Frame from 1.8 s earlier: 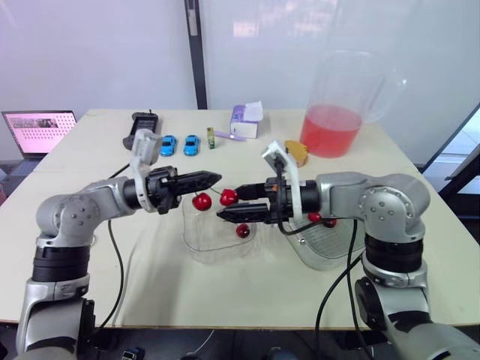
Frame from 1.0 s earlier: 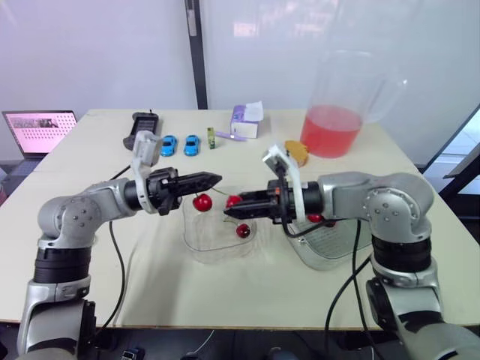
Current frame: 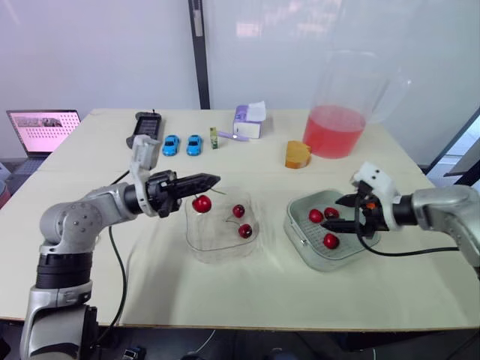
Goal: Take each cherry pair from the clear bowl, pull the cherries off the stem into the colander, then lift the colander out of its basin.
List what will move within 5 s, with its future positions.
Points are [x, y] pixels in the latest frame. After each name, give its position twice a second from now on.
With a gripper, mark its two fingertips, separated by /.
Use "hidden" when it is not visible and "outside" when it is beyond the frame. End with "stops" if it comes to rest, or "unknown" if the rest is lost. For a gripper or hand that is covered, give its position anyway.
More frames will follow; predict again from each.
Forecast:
red cherry: [331, 241] [329, 246] [328, 252] [326, 252] [325, 249] [326, 247] [325, 245] [325, 256] [320, 254] [315, 248] [310, 242]
red cherry: [202, 204] [203, 204] [204, 204] [203, 205] [228, 219] [283, 210] [324, 229] [341, 226] stops
green cherry stem: [210, 191] [211, 191] [212, 191] [212, 191] [214, 192] [214, 191] [214, 191] [192, 187] [103, 205] [84, 224] hidden
left gripper: [220, 177]/[220, 179] [222, 178]/[222, 180] [224, 178]/[224, 181] [225, 178]/[225, 181] [224, 178]/[224, 180] [222, 177]/[222, 179] [222, 175]/[222, 178] [197, 173]/[197, 175] [104, 192]/[105, 195] [87, 204]/[99, 197] [127, 196]/[143, 204]
right gripper: [335, 202]/[320, 224] [277, 197]/[259, 225] [219, 192]/[198, 226] [204, 196]/[189, 216] [228, 210]/[217, 227] [283, 201]/[271, 218] [325, 208]/[314, 228] [325, 182]/[319, 209] [302, 183]/[313, 229] [289, 183]/[296, 227] [290, 195]/[293, 235]

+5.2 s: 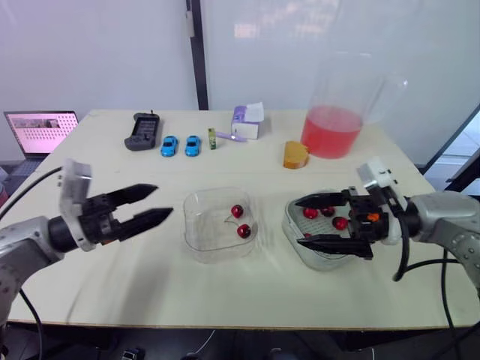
red cherry: [307, 239] [310, 234] [306, 227] [308, 223] [305, 220] hidden hidden hidden hidden hidden [299, 219]
red cherry: [237, 211] [239, 211] [235, 211] [237, 211] [233, 211] hidden hidden [216, 219] stops
red cherry: [244, 231] [246, 231] [242, 231] [244, 231] [241, 231] hidden hidden [233, 239] [231, 240] [228, 240] [224, 241]
green cherry stem: [230, 220] [233, 220] [229, 220] [230, 220] [226, 220] hidden hidden hidden hidden hidden [214, 229]
clear plastic bowl: [221, 224] [223, 224] [219, 224] [221, 224] [217, 224] [215, 224] [221, 224] [227, 224] [230, 225] stops
left gripper: [158, 187]/[173, 209] [187, 204]/[187, 239] [192, 209]/[190, 244] [194, 214]/[195, 248] [195, 213]/[197, 247] [195, 214]/[198, 249] [193, 213]/[197, 247] [192, 211]/[195, 245] [192, 209]/[195, 244] stops
right gripper: [294, 203]/[296, 241] [349, 218]/[343, 249] [283, 188]/[276, 215] [245, 205]/[239, 233] [227, 209]/[220, 234] [224, 220]/[217, 245] [220, 222]/[218, 239] [215, 224]/[219, 234] [217, 223]/[220, 233] [223, 220]/[222, 234] [228, 217]/[224, 235]

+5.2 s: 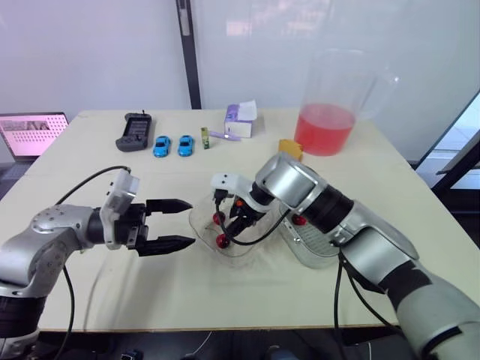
red cherry: [219, 218] [219, 218] [226, 221] [236, 206] [241, 172] [235, 174] [235, 173] [235, 173] [235, 173] [236, 175] [237, 177]
red cherry: [223, 241] [223, 241] [223, 244] [235, 218] [244, 193] [238, 199] [236, 197] [235, 196] [235, 196] [234, 196] [231, 196]
green cherry stem: [214, 229] [212, 229] [216, 231] [226, 205] [232, 176] [226, 178] stops
left gripper: [193, 206]/[196, 240] [193, 208]/[197, 241] [194, 208]/[198, 241] [190, 193]/[193, 221] [189, 172]/[193, 182] [209, 166]/[216, 173] [215, 168]/[230, 178] [219, 168]/[239, 180] [218, 162]/[242, 176] [222, 164]/[239, 174] [228, 166]/[236, 173]
right gripper: [230, 216]/[225, 236] [224, 229]/[220, 248] [227, 233]/[221, 251] [236, 209]/[233, 223] [245, 182]/[242, 195] [240, 189]/[237, 199] [239, 188]/[235, 199] [239, 187]/[234, 198] [239, 187]/[235, 199] [239, 184]/[234, 203] [239, 182]/[234, 208]

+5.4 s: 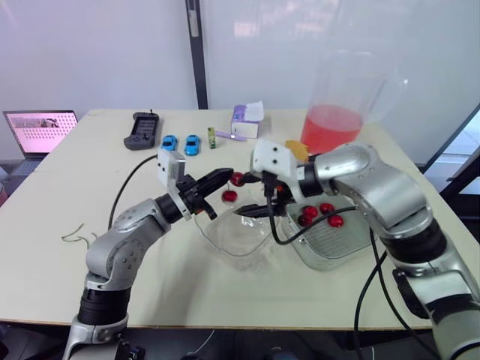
red cherry: [237, 178] [236, 198] [241, 201] [244, 199] [263, 207] [311, 201] [340, 225] [341, 250] stops
red cherry: [229, 196] [224, 212] [227, 213] [232, 212] [234, 211] [235, 210] [236, 209] [237, 210] [239, 209] [243, 217] [247, 229]
green cherry stem: [227, 181] [226, 193] [230, 193] [234, 191] [237, 191] [239, 190] [240, 190] [240, 190] [243, 190] stops
left gripper: [232, 169]/[233, 172] [231, 181]/[232, 184] [236, 182]/[236, 185] [239, 181]/[240, 183] [241, 180]/[242, 182] [242, 178]/[243, 180] [242, 177]/[243, 180] [243, 178]/[244, 180] [245, 178]/[246, 180] stops
right gripper: [239, 179]/[233, 212] [262, 173]/[256, 200] [258, 183]/[248, 210] [245, 190]/[234, 212] [262, 197]/[252, 214] [311, 192]/[301, 208] [336, 192]/[326, 212] [287, 187]/[284, 211] [240, 200]/[226, 232] [243, 208]/[230, 233] [247, 220]/[235, 239]

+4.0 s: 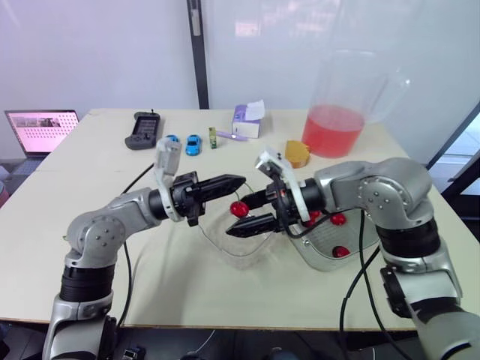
red cherry: [239, 209] [243, 217] [247, 229] [313, 207] [336, 223] [337, 238] [332, 240] stops
green cherry stem: [243, 190] [244, 191] [244, 191] [238, 189] [235, 190] [232, 192] [168, 204] [101, 229] [84, 242] hidden hidden
left gripper: [245, 178]/[246, 180] [247, 179]/[248, 181] [247, 177]/[248, 179] [241, 173]/[242, 176] [238, 175]/[239, 177] [236, 177]/[237, 179] [170, 190]/[171, 193] [88, 212]/[107, 208] [61, 204]/[90, 198] [145, 204]/[160, 228] [213, 209]/[216, 251]
right gripper: [240, 200]/[226, 232] [243, 208]/[230, 233] [247, 220]/[235, 239] [311, 199]/[301, 215] [339, 201]/[329, 220] [352, 200]/[343, 222] [338, 189]/[335, 223] [303, 183]/[307, 225] [286, 182]/[291, 224] [301, 190]/[302, 226] [335, 202]/[329, 231]

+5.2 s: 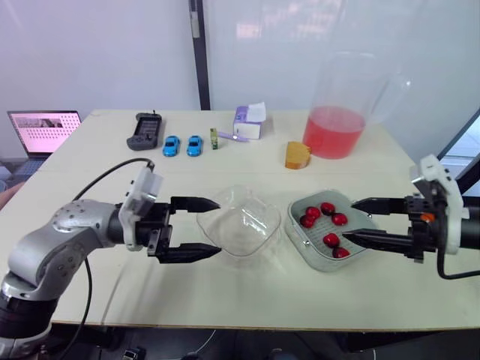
red cherry: [307, 221] [304, 221] [307, 221] [310, 222] [307, 221] [303, 220] [299, 219] [297, 220] [295, 221] [296, 219] [300, 214]
red cherry: [339, 219] [336, 218] hidden [343, 220] [340, 219] [336, 218] [333, 216] [327, 218] [321, 221] [322, 220] [325, 216]
red cherry: [313, 213] [310, 212] [314, 213] [315, 214] [312, 212] [307, 211] [302, 209] [297, 209] [292, 211] [292, 210] [295, 205]
red cherry: [328, 209] [325, 207] [329, 209] [330, 209] [325, 208] [318, 206] [310, 204] [304, 204] [298, 204] [298, 203] [300, 197]
pale green colander: [333, 227] [330, 227] [335, 228] [337, 229] [333, 227] [329, 225] [325, 223] [323, 223] [321, 223] [321, 222] [324, 215]
clear plastic basin: [331, 232] [329, 232] [334, 233] [335, 234] [332, 232] [328, 230] [323, 228] [321, 228] stops
left gripper: [221, 207]/[222, 249] [232, 206]/[232, 249] [219, 202]/[224, 240] [217, 202]/[223, 239] [219, 203]/[224, 241] [221, 205]/[226, 243] stops
right gripper: [350, 205]/[342, 234] [329, 221]/[316, 247] [304, 227]/[286, 247] [327, 227]/[311, 246] [325, 227]/[310, 243] [316, 228]/[304, 241] [308, 229]/[297, 238] [305, 231]/[296, 240] [304, 233]/[297, 242] [306, 233]/[299, 240] [311, 226]/[305, 235]

